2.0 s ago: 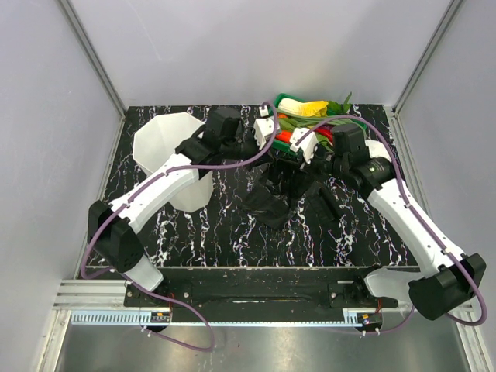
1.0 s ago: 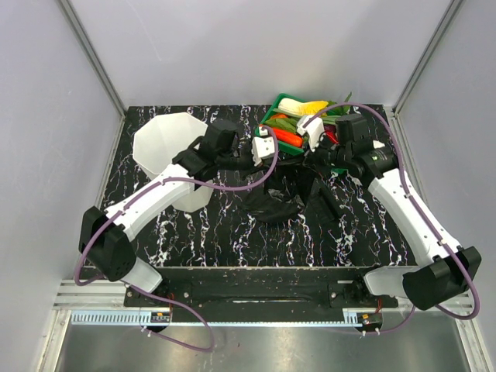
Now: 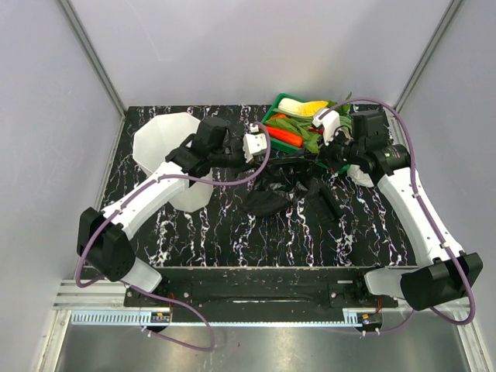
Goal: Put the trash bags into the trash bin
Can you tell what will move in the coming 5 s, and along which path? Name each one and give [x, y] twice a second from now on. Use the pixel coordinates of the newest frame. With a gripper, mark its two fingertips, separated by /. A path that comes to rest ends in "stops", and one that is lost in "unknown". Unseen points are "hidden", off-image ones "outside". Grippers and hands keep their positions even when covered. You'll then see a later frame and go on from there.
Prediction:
unfolded black trash bag: [281, 183] [281, 183] [282, 182] [285, 181] [290, 183] [292, 187] [286, 187] stops
robot's left gripper: [260, 165]/[260, 165] [261, 165]/[261, 165] [260, 165]/[260, 165] [262, 164]/[262, 164] [275, 162]/[275, 163] [278, 145]/[278, 146] [284, 147]/[284, 150] [285, 150]/[283, 154] [283, 148]/[281, 156] [283, 149]/[281, 156] [284, 148]/[283, 153]
robot's right gripper: [319, 159]/[319, 159] [320, 159]/[320, 159] [324, 160]/[324, 160] [327, 158]/[327, 158] [324, 165]/[324, 165] [317, 178]/[317, 178] [304, 186]/[304, 186] stops

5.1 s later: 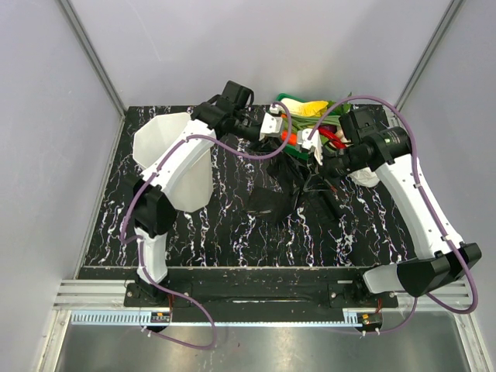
unfolded black trash bag: [282, 188] [283, 188] [283, 188] [283, 188] [283, 188] [281, 188] [279, 186] [276, 182] [273, 179] stops
robot's left gripper: [285, 147]/[283, 152] [287, 149]/[286, 153] [288, 150]/[286, 155] [289, 152]/[288, 157] [290, 157]/[290, 158] [288, 159]/[288, 159] [277, 147]/[277, 147] [276, 141]/[276, 141] stops
robot's right gripper: [304, 189]/[304, 189] [305, 190]/[305, 190] [306, 190]/[306, 190] [307, 191]/[307, 191] [307, 192]/[307, 192] [311, 196]/[313, 188] [304, 185]/[308, 175] [281, 189]/[282, 182] [277, 188]/[278, 180] [269, 177]/[270, 173] [282, 160]/[283, 158]

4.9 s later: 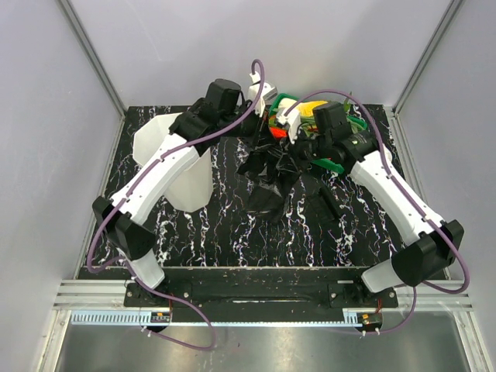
unfolded black trash bag: [269, 175] [277, 179] [280, 180] [282, 180] [282, 183] [282, 183] [283, 181] [283, 176] [287, 159] [290, 143] [275, 150]
robot's left gripper: [275, 141]/[275, 141] [276, 144]/[276, 144] [280, 152]/[280, 152] [282, 155]/[282, 155] [283, 157]/[283, 157] [276, 149]/[276, 149] [269, 146]/[269, 146] [258, 148]/[258, 148] [246, 138]/[246, 138] [239, 122]/[239, 122] [258, 110]/[258, 110]
robot's right gripper: [278, 166]/[279, 163] [281, 158]/[289, 150] [281, 153]/[291, 145] [282, 152]/[290, 146] [287, 151]/[287, 151] [295, 162]/[295, 162] [299, 166]/[299, 166] [307, 159]/[307, 159] [326, 138]/[326, 138] [337, 117]/[337, 117] [302, 149]/[304, 146]

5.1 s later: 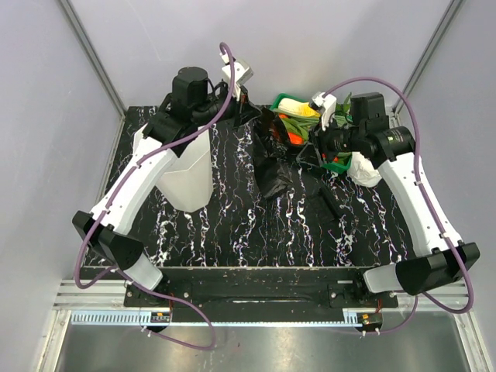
unfolded black trash bag: [270, 153] [277, 157] [281, 157] [281, 160] [286, 152] [291, 146] [299, 141] [301, 139] [304, 136] [296, 120] [288, 120]
robot's left gripper: [261, 111]/[261, 111] [269, 122]/[269, 122] [271, 124]/[271, 124] [275, 128]/[275, 128] [274, 132]/[274, 132] [264, 121]/[282, 136] [288, 132]/[313, 142] [280, 118]/[309, 120] [291, 115]/[292, 115] [259, 99]/[264, 100] [257, 95]/[259, 95]
robot's right gripper: [298, 158]/[304, 151] [299, 150]/[313, 134] [297, 140]/[310, 124] [286, 151]/[299, 137] [295, 142]/[295, 142] [314, 105]/[314, 105] [313, 98]/[313, 98] [310, 98]/[310, 98] [312, 97]/[312, 97] [321, 94]/[321, 94] [331, 111]/[331, 111]

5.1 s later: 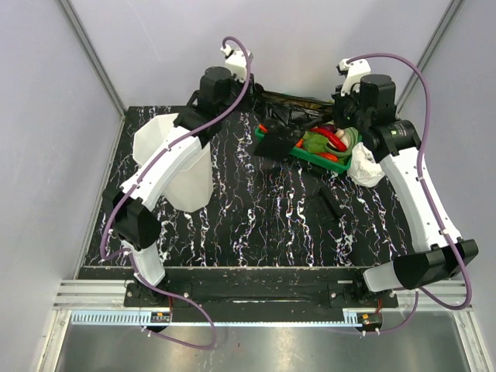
unfolded black trash bag: [287, 120] [283, 110] [313, 112] [345, 145] [305, 147] [308, 165] [309, 167] stops
robot's left gripper: [252, 92]/[257, 94] [235, 82]/[244, 84] [212, 75]/[227, 79] [252, 84]/[270, 102] [290, 107]/[303, 130] [301, 124]/[310, 151] [315, 135]/[324, 161] [313, 131]/[322, 155] [314, 132]/[323, 157] stops
robot's right gripper: [334, 110]/[334, 110] [347, 105]/[347, 105] [374, 101]/[374, 101] [344, 101]/[344, 101] [332, 125]/[332, 125] [329, 137]/[329, 137] [331, 136]/[331, 136] [330, 140]/[330, 140] [330, 143]/[330, 143] stops

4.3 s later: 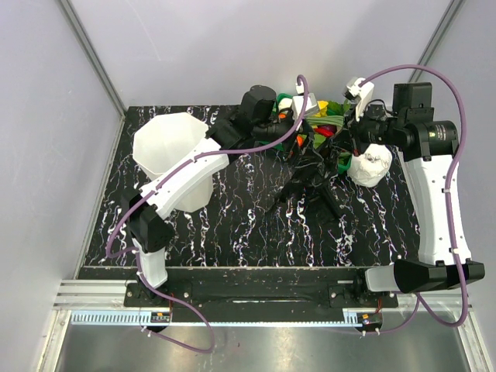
unfolded black trash bag: [310, 170] [309, 170] [309, 171] [308, 171] [313, 166] [304, 155] [289, 144] [283, 142] [276, 135] [272, 129] [279, 135]
robot's left gripper: [315, 134]/[323, 159] [317, 132]/[326, 156] [316, 138]/[324, 158] [314, 137]/[321, 152] [310, 158]/[310, 159] [291, 140]/[291, 140] [278, 115]/[278, 115] [274, 121]/[274, 121] [277, 113]/[277, 113] [278, 119]/[278, 119] [283, 132]/[283, 132]
robot's right gripper: [330, 142]/[330, 142] [329, 146]/[329, 146] [329, 145]/[329, 145] [330, 143]/[330, 143] [332, 140]/[332, 140] [333, 138]/[348, 126] [305, 144]/[317, 127] [297, 148]/[304, 134] [285, 157]/[292, 150] [281, 137]/[295, 128] [284, 132]/[301, 123]

